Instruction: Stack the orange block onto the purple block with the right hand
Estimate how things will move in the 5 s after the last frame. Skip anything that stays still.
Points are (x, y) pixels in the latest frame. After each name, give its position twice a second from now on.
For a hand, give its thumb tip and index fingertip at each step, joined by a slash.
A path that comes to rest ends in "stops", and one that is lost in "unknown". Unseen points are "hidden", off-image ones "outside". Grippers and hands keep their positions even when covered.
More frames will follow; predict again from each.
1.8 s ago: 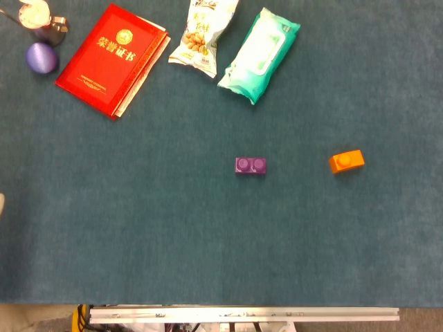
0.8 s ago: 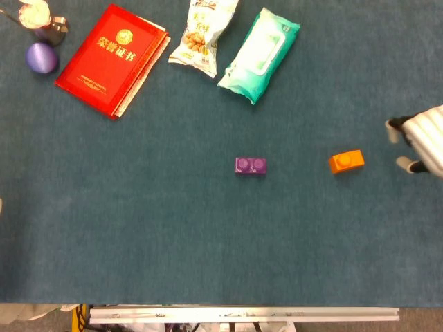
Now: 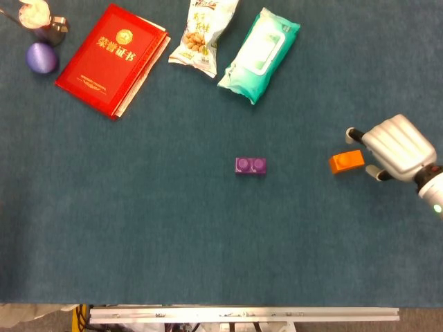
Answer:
orange block: (347, 161) (347, 161) (343, 160) (323, 157) (294, 152) (276, 155) (266, 162) (258, 163) (252, 161) (253, 161) (255, 163)
right robot hand: (368, 168)/(350, 141) (359, 169)/(343, 147) (349, 170)/(337, 150) (330, 164)/(320, 147) (300, 160)/(291, 142) (281, 163)/(273, 144) (270, 172)/(264, 151) (262, 172)/(256, 153) (255, 170)/(248, 151) (256, 171)/(249, 151) (257, 174)/(250, 153)

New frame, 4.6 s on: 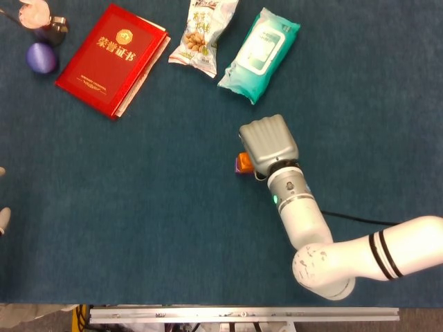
orange block: (253, 161) (256, 164) (256, 161) (258, 163) (257, 164) (255, 164) (253, 166) (254, 167) (255, 167) (253, 169) (253, 170)
right robot hand: (257, 172)/(249, 151) (257, 174)/(250, 153) (257, 173)/(251, 151) (258, 174)/(253, 153) (257, 175)/(252, 154) (254, 175)/(251, 154) (253, 177)/(249, 155) (253, 178)/(249, 156) (253, 178)/(249, 156) (252, 181)/(245, 155) (265, 170)/(249, 122)

